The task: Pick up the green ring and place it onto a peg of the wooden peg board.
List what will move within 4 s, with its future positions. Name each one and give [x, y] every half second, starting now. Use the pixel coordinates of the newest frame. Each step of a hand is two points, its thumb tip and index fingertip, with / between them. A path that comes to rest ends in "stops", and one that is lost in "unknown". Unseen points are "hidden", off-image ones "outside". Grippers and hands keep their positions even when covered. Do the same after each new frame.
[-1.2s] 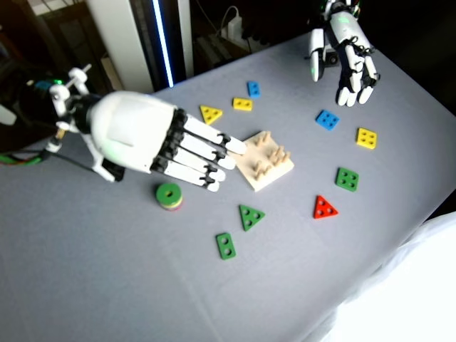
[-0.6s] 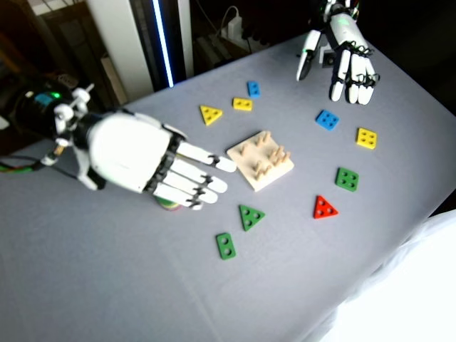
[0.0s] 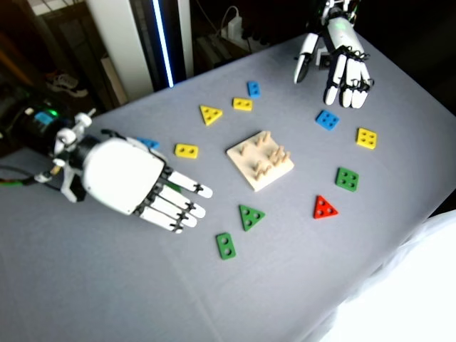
green ring: [169, 195] hidden hidden hidden hidden hidden hidden hidden [254, 155]
wooden peg board: [260, 160] [260, 160] [260, 160] [260, 160] [260, 160] [260, 160] [260, 160] [268, 160] [271, 160]
left robot hand: [166, 164]/[211, 194] [164, 179]/[198, 203] [181, 174]/[204, 190] [211, 151]/[229, 161] [236, 133]/[252, 140] [243, 136]/[260, 141] [247, 140]/[264, 144] [247, 133]/[278, 136] [239, 117]/[284, 124]
right robot hand: [296, 83]/[328, 104] [298, 83]/[327, 104] [299, 83]/[327, 104] [299, 82]/[328, 104] [299, 81]/[328, 104] [299, 81]/[330, 104] [301, 81]/[333, 104] [301, 81]/[334, 103] [305, 78]/[338, 97]

